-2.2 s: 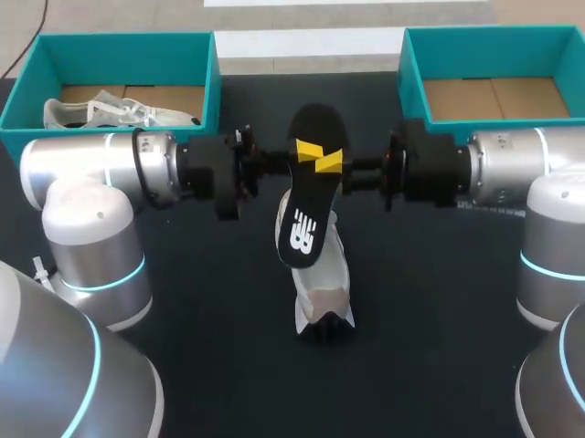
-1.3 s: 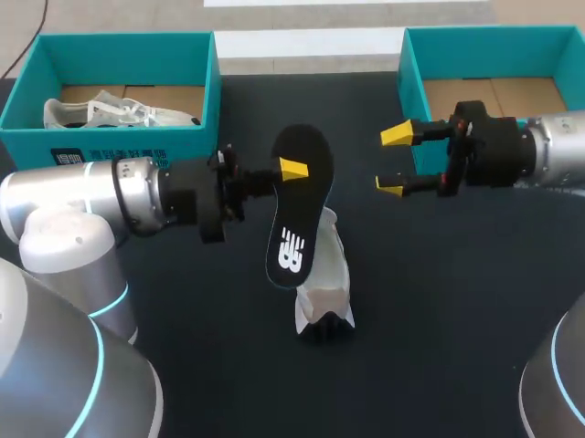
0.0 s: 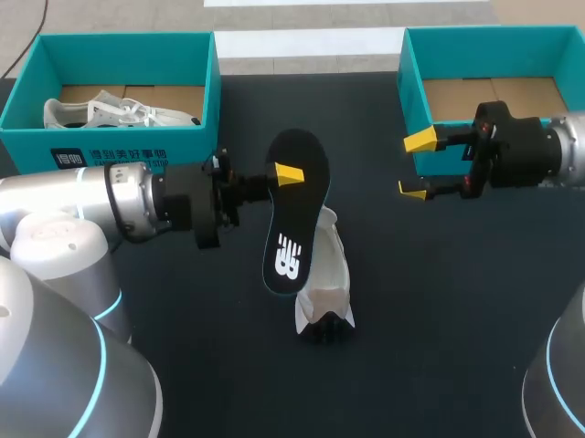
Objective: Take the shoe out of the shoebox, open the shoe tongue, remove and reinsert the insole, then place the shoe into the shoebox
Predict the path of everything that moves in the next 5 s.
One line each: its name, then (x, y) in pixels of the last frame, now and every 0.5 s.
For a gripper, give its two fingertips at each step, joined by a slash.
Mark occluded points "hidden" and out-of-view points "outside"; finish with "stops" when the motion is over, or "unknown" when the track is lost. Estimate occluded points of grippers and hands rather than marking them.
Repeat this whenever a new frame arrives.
black and blue insole: (295, 211) (295, 211) (295, 211) (293, 209) (283, 202) (267, 201) (260, 199) (261, 198) (267, 201) (262, 211) (258, 219)
robot's left gripper: (302, 181)/(302, 184) (302, 181)/(302, 184) (302, 181)/(302, 184) (302, 181)/(302, 184) (291, 174)/(292, 178) (284, 183)/(286, 187) (283, 190)/(285, 194) (285, 193)/(286, 197) (290, 206)/(291, 210) (286, 222)/(287, 226) (283, 229)/(284, 233)
robot's right gripper: (404, 153)/(399, 189) (404, 153)/(399, 189) (417, 154)/(406, 177) (425, 170)/(401, 169) (422, 177)/(395, 152) (431, 190)/(405, 147) (432, 199)/(411, 152) (431, 201)/(413, 155) (422, 221)/(409, 174) (408, 261)/(392, 210) (384, 268)/(373, 216)

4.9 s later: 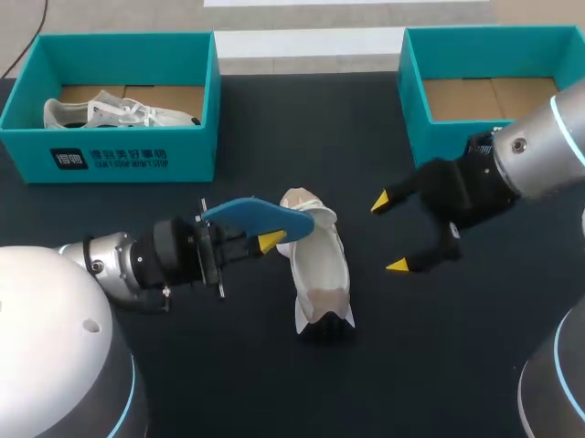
black and blue insole: (259, 219) (258, 217) (258, 217) (257, 217) (257, 217) (257, 217) (257, 216) (257, 216) (271, 229) (287, 249) (294, 251)
robot's left gripper: (283, 230)/(284, 234) (283, 229)/(284, 233) (283, 229)/(284, 233) (283, 230)/(284, 233) (282, 230)/(283, 233) (283, 230)/(284, 234) (283, 230)/(284, 233) (282, 230)/(283, 234) (289, 240)/(290, 244) (301, 251)/(302, 255) (306, 250)/(306, 253)
robot's right gripper: (391, 270)/(377, 219) (372, 273)/(367, 221) (373, 273)/(367, 221) (372, 273)/(367, 221) (361, 280)/(357, 229) (343, 279)/(342, 231) (351, 272)/(350, 225) (356, 272)/(354, 224) stops

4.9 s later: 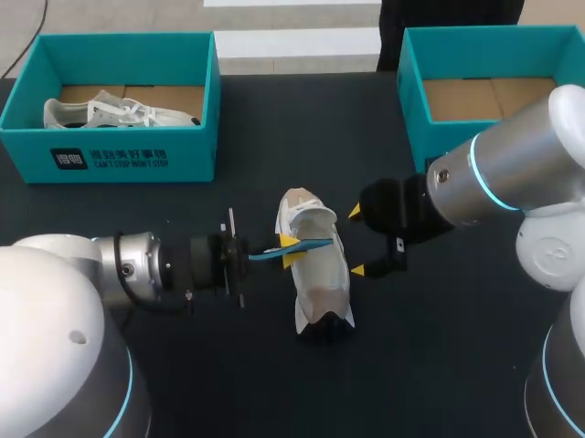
black and blue insole: (292, 249) (304, 257) (313, 264) (316, 268) (317, 267) (318, 264) (319, 263) (320, 265) (322, 266) (322, 263) (322, 260)
robot's left gripper: (305, 250)/(306, 253) (315, 257)/(315, 261) (322, 265)/(322, 268) (324, 269)/(324, 273) (322, 271)/(322, 274) (318, 268)/(318, 271) (325, 264)/(325, 267) (326, 257)/(325, 271) (322, 272)/(322, 279) (322, 276)/(322, 280) (317, 269)/(317, 278)

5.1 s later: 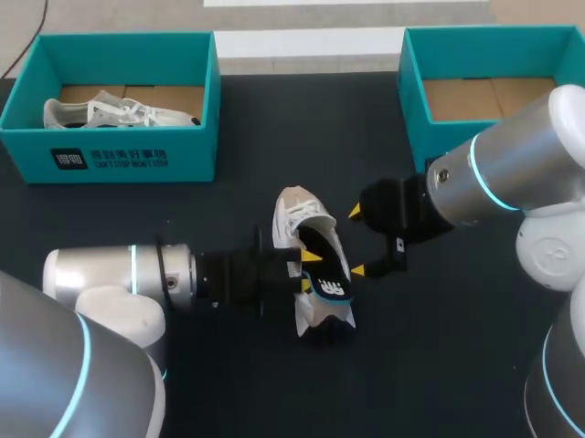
black and blue insole: (322, 259) (321, 254) (316, 250) stops
robot's left gripper: (320, 265)/(320, 280) (322, 275)/(322, 278) (311, 268)/(311, 271) (320, 264)/(320, 272) (314, 269)/(314, 272) (319, 261)/(319, 272) (320, 268)/(320, 271) (318, 263)/(318, 271) (321, 261)/(321, 276) stops

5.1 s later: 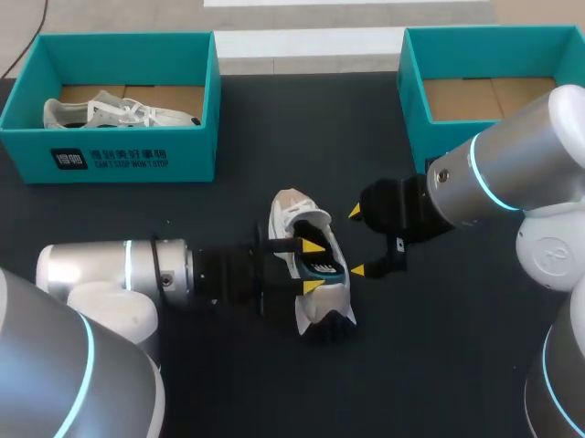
robot's left gripper: (322, 255)/(323, 281) (311, 232)/(308, 278) (308, 204)/(294, 258) (315, 203)/(287, 250) (314, 207)/(276, 247) (312, 202)/(265, 230) (316, 203)/(269, 226) (321, 212)/(301, 219) (320, 219)/(319, 219) (319, 250)/(318, 251) (319, 264)/(319, 264)
robot's right gripper: (356, 272)/(354, 225) (356, 272)/(354, 225) (356, 272)/(354, 225) (356, 272)/(354, 225) (375, 259)/(370, 212) (414, 228)/(406, 181) (467, 213)/(454, 168) (471, 212)/(457, 167) stops

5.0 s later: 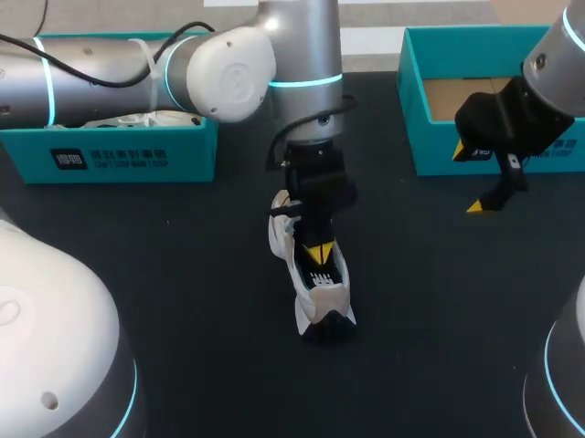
robot's left gripper: (319, 264)/(319, 264) (313, 266)/(312, 266) (319, 278)/(319, 279) (324, 275)/(324, 276) (334, 294)/(333, 295) (330, 297)/(329, 298) (313, 276)/(313, 277) (302, 257)/(301, 257) (302, 256)/(302, 257) (315, 248)/(283, 257) (329, 241)/(281, 252)

